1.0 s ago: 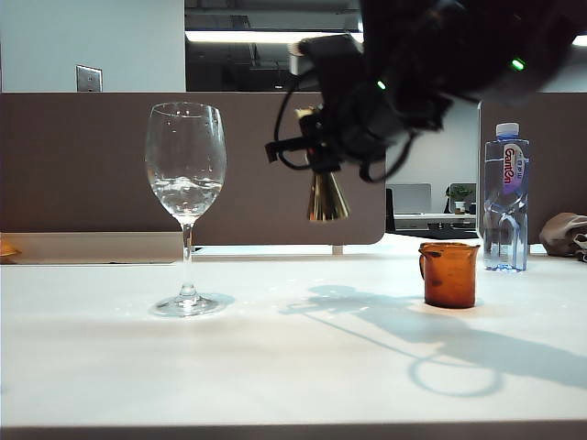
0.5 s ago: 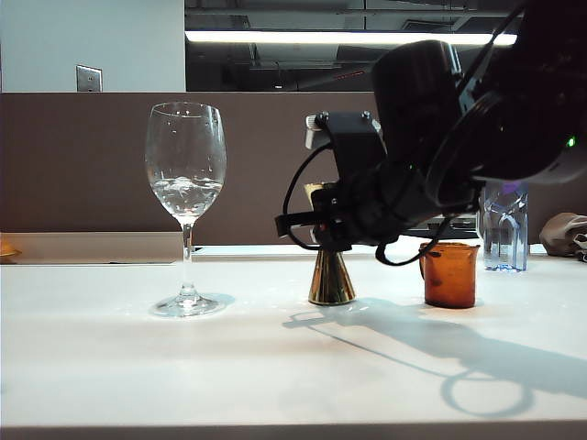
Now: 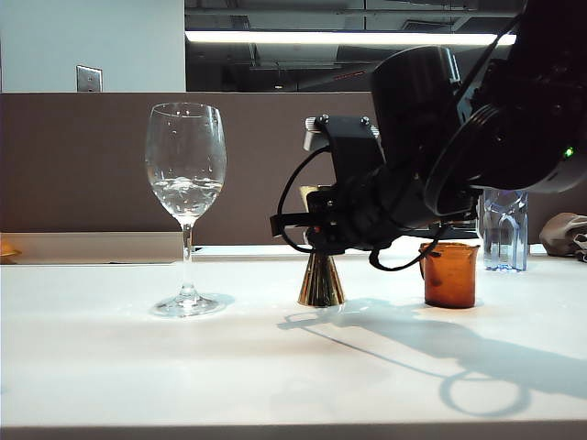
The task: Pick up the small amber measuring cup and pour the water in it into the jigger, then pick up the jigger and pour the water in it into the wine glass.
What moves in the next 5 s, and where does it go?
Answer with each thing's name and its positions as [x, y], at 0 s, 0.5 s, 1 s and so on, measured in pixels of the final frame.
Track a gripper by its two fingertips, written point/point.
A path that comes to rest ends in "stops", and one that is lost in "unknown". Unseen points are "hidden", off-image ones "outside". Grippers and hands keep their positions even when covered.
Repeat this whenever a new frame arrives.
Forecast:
robot's right gripper: [309, 241]/[318, 240] [286, 242]/[327, 240] [306, 222]/[367, 220] [442, 157]/[450, 157] [498, 158]/[501, 158] [498, 152]/[501, 152] [513, 135]/[516, 135] outside outside outside outside

